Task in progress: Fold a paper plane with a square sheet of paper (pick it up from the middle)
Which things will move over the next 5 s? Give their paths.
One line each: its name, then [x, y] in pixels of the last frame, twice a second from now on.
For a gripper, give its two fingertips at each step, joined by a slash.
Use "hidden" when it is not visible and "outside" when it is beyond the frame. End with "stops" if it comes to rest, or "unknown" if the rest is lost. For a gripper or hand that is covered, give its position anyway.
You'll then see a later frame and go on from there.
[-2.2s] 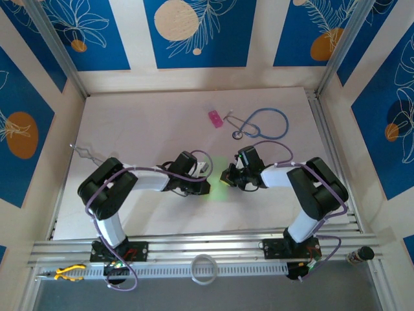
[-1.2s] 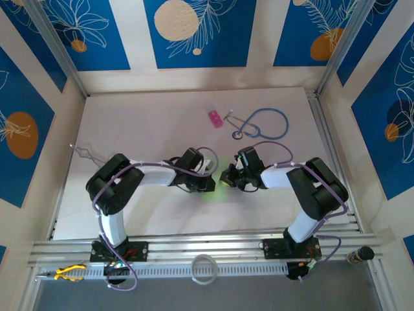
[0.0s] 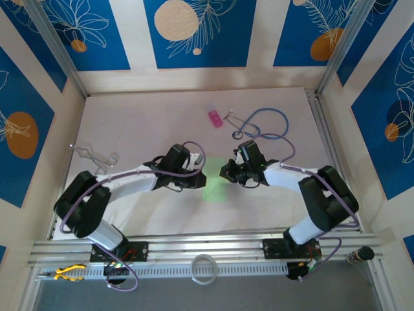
light green folded paper: [215, 179] [215, 179] [215, 179] [215, 178] [213, 177] [214, 178] [214, 179] [213, 179] [226, 174] [237, 172] [231, 174]
robot's left gripper: [205, 183]/[206, 183] [207, 182]/[208, 182] [205, 184]/[206, 185] [206, 184]/[207, 184] [207, 184]/[207, 184] [207, 184]/[207, 184] [207, 184]/[207, 184] [203, 177]/[207, 178] [178, 160]/[190, 162] [160, 165]/[181, 167] [151, 170]/[173, 168]
robot's right gripper: [220, 175]/[221, 175] [221, 189]/[227, 192] [220, 193]/[226, 196] [216, 189]/[222, 192] [213, 178]/[221, 183] [215, 177]/[222, 181] [218, 176]/[221, 178] [219, 176]/[219, 176] [229, 170]/[229, 170] [238, 168]/[239, 168] [237, 166]/[238, 166]

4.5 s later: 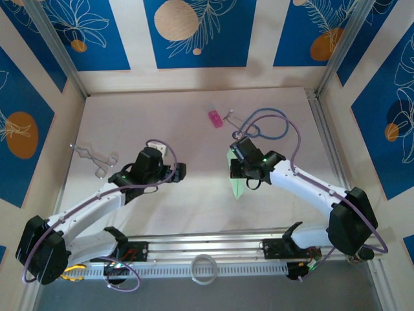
light green folded paper: [237, 172] [231, 174] [224, 177] [219, 178] stops
robot's left gripper: [160, 165]/[181, 167] [151, 170]/[173, 168] [132, 170]/[154, 163] [149, 169]/[165, 165] [178, 175]/[189, 172] [194, 179]/[203, 177] [203, 181]/[210, 179] stops
robot's right gripper: [238, 168]/[239, 168] [238, 166]/[238, 166] [212, 176]/[216, 174] [214, 170]/[222, 169] [233, 178]/[233, 178] [229, 178]/[229, 178] stops

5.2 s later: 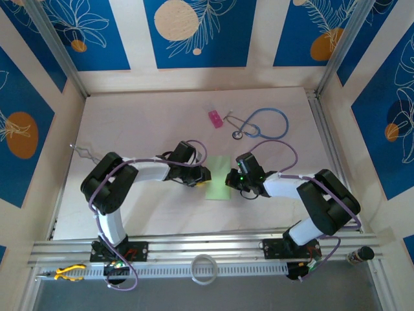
light green folded paper: [219, 178] [219, 178] [219, 178] [217, 177] [214, 177] [211, 177] stops
robot's left gripper: [206, 183]/[211, 180] [206, 183]/[210, 180] [206, 182]/[210, 181] [209, 177]/[213, 175] [208, 178]/[209, 177] [203, 177]/[203, 177] stops
robot's right gripper: [229, 180]/[229, 180] [229, 180]/[229, 180] [229, 180]/[229, 180] [229, 180]/[229, 180] [228, 180]/[229, 180] [215, 182]/[223, 181] [199, 198]/[207, 189] [200, 198]/[207, 189] [203, 195]/[206, 191] [205, 192]/[205, 192] [207, 192]/[207, 192]

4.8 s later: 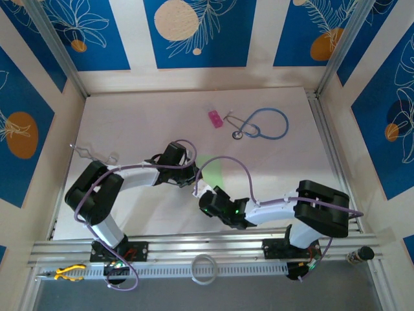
robot's left gripper: [201, 178]/[202, 177] [193, 179]/[200, 175] [193, 170]/[199, 167] [206, 163]/[209, 162] [203, 172]/[206, 171] stops
robot's right gripper: [206, 192]/[207, 192] [208, 191]/[208, 191] [207, 192]/[207, 191] [203, 189]/[203, 189] [204, 186]/[204, 186] [208, 183]/[208, 183] [208, 181]/[209, 181] [210, 182]/[211, 182] stops

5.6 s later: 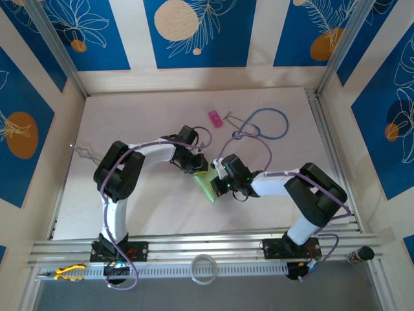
robot's left gripper: [203, 172]/[206, 171] [201, 162]/[205, 161] [201, 179]/[202, 178] [203, 181]/[204, 181] [202, 184]/[203, 184] stops
robot's right gripper: [213, 184]/[213, 184] [212, 185]/[212, 184] [211, 184]/[212, 184] [211, 185]/[211, 184] [211, 184]/[211, 184] [210, 185]/[212, 184] [210, 180]/[214, 179] [206, 193]/[206, 193] [205, 193]/[205, 193] [207, 197]/[207, 197] [213, 203]/[213, 203]

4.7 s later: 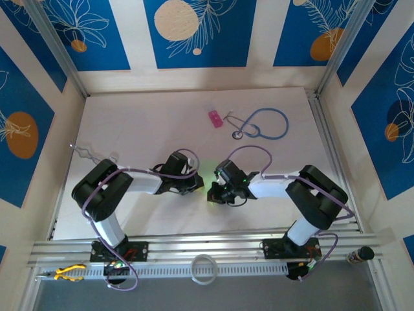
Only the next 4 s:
robot's left gripper: [203, 186]/[204, 186] [204, 185]/[204, 185] [206, 184]/[207, 184] [206, 184]/[207, 184] [210, 180]/[211, 180] [209, 188]/[209, 188] [201, 180]/[201, 180] [194, 176]/[194, 176] [195, 171]/[196, 170]
robot's right gripper: [209, 199]/[209, 199] [216, 205]/[217, 205] [214, 194]/[214, 194] stops

